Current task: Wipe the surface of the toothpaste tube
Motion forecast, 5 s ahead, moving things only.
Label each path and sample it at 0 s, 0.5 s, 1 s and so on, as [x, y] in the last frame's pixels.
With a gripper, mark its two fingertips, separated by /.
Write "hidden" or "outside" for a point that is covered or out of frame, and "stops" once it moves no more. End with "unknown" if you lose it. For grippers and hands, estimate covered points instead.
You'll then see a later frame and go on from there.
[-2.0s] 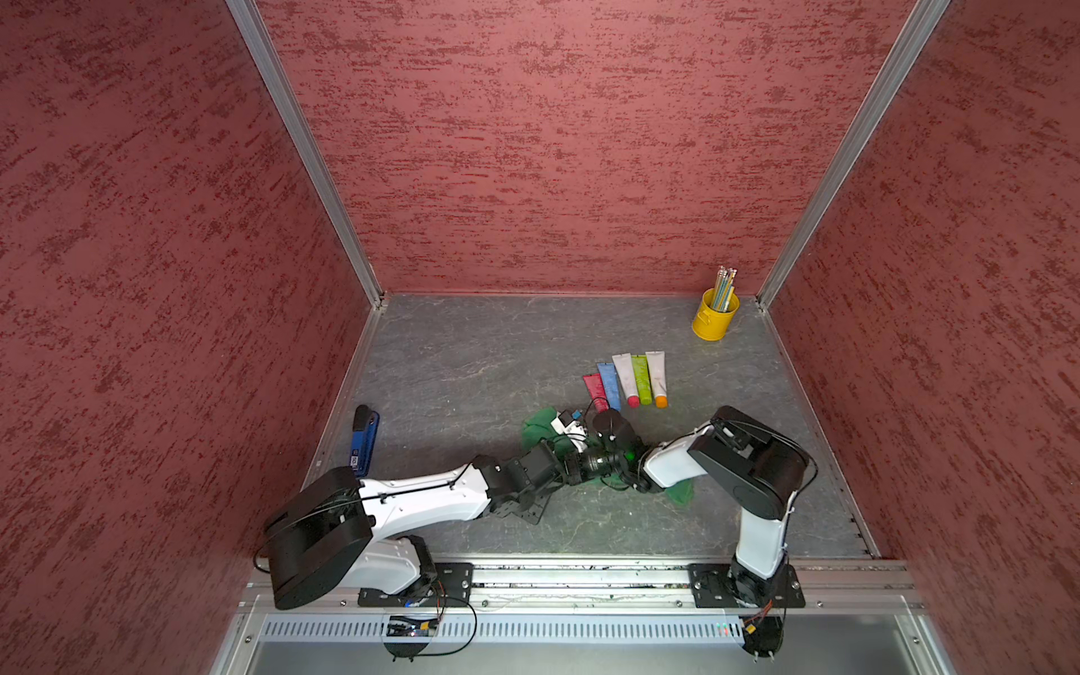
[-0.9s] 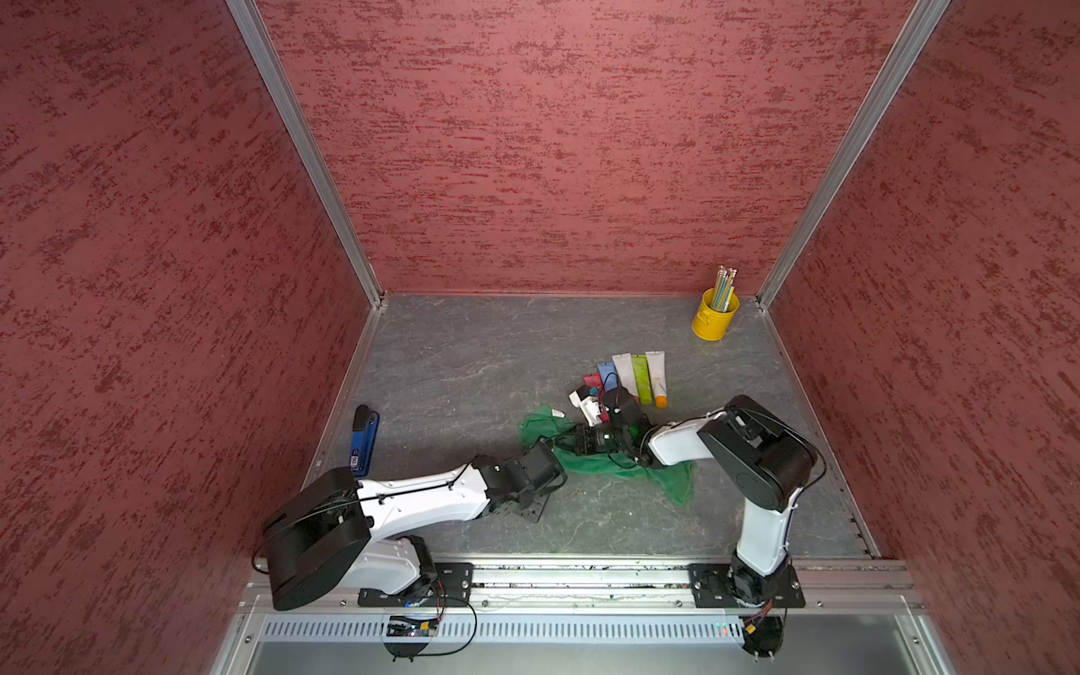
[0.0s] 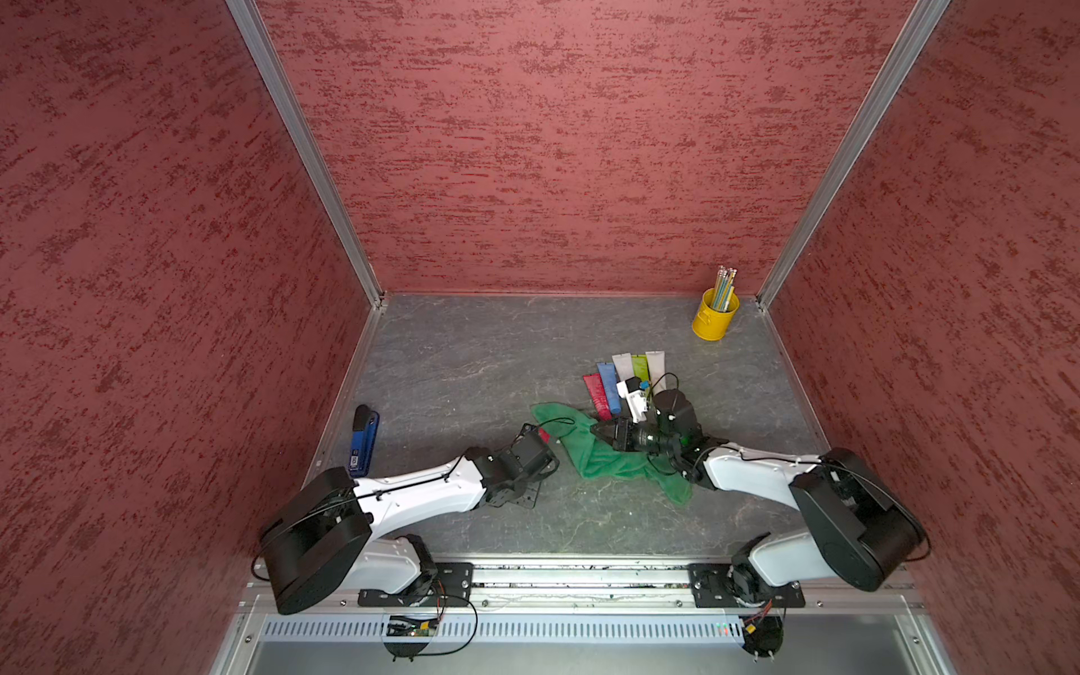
robot's left gripper: [517, 483]/[529, 487] [516, 457]/[536, 458] [519, 467]/[531, 465] [530, 466]/[536, 466] [508, 453]/[509, 453] [514, 449]/[523, 454] [489, 449]/[520, 452] [508, 466]/[523, 469] [530, 486]/[540, 491] stops
robot's right gripper: [593, 428]/[594, 428] [607, 441]/[607, 441] [608, 443]/[608, 443] [608, 445]/[608, 445] [609, 444]/[609, 444] [610, 444]/[610, 444] [611, 443]/[611, 443] [619, 400]/[619, 400] [610, 388]/[610, 388] [575, 425]/[575, 425] [551, 472]/[552, 471]

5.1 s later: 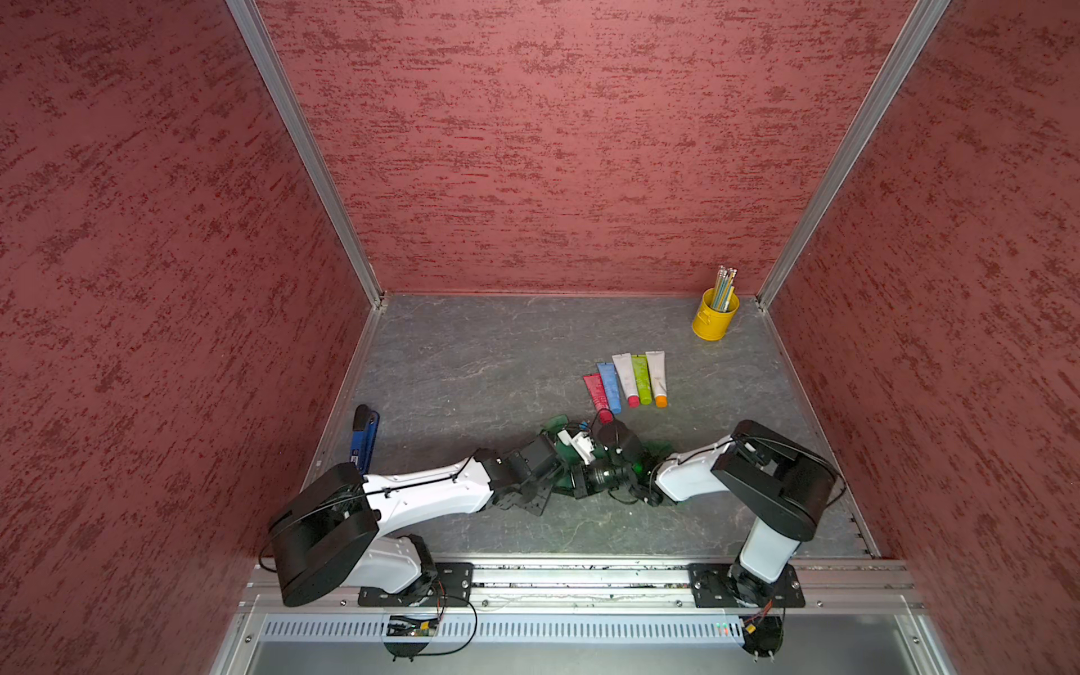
red toothpaste tube: hidden hidden hidden hidden [545, 464] [545, 464] [542, 466] hidden hidden [536, 456] [542, 424]
green cloth: [607, 456] [603, 456] [598, 456] [594, 456] [612, 453] [611, 451] [596, 449] [574, 459] [582, 451] [587, 449] [599, 459]
robot's left gripper: [531, 489]/[541, 494] [532, 485]/[542, 489] [531, 486]/[541, 491] [528, 493]/[537, 497] [531, 485]/[540, 489] [531, 485]/[541, 490] [527, 487]/[537, 491] [524, 491]/[533, 496] [530, 486]/[540, 490] [526, 489]/[536, 493] [533, 430]/[542, 431]
robot's right gripper: [548, 486]/[549, 486] [573, 426]/[573, 426] [557, 438]/[557, 438] [545, 487]/[545, 487] [569, 421]/[569, 421] [568, 435]/[582, 435] [556, 447]/[562, 445] [533, 472]/[534, 471] [568, 424]/[569, 424] [550, 456]/[551, 455] [605, 468]/[606, 468]

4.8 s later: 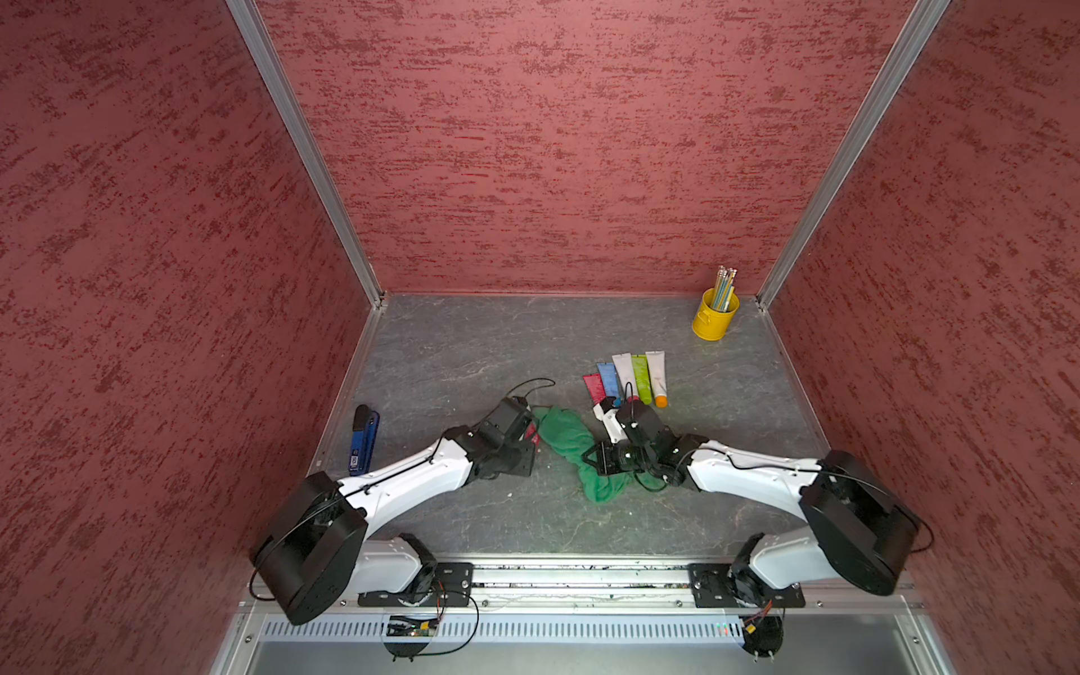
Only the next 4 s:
red toothpaste tube: [528, 440] [562, 400] [583, 397] stops
green cloth: [586, 454] [619, 467] [626, 473] [632, 475] stops
robot's left gripper: [520, 457]/[530, 458] [552, 419]/[561, 420] [573, 418]/[582, 418] [581, 417]/[599, 417] [565, 399]/[589, 400] [430, 373]/[469, 364] [415, 393]/[454, 388] [429, 380]/[468, 380] [428, 379]/[467, 378]
robot's right gripper: [586, 458]/[587, 458] [635, 480]/[637, 479] [630, 482]/[647, 480] [628, 437]/[648, 437] [634, 403]/[657, 405] [679, 356]/[720, 368] [737, 378]/[780, 398] [741, 377]/[782, 396] [726, 380]/[768, 393]

